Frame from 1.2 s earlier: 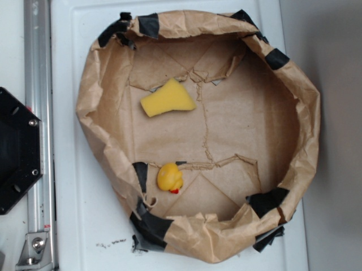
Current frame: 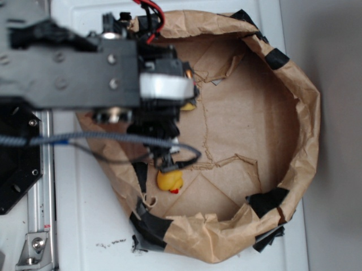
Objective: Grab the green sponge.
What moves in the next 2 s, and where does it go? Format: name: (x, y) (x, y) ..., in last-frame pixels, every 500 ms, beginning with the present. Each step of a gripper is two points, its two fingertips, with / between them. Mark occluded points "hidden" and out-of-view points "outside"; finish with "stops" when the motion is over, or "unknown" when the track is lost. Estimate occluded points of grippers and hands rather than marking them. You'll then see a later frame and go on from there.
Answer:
black robot gripper: (163, 63)/(163, 128) (165, 72)/(166, 121) (167, 81)/(169, 115) (169, 87)/(172, 109) (170, 82)/(173, 107)

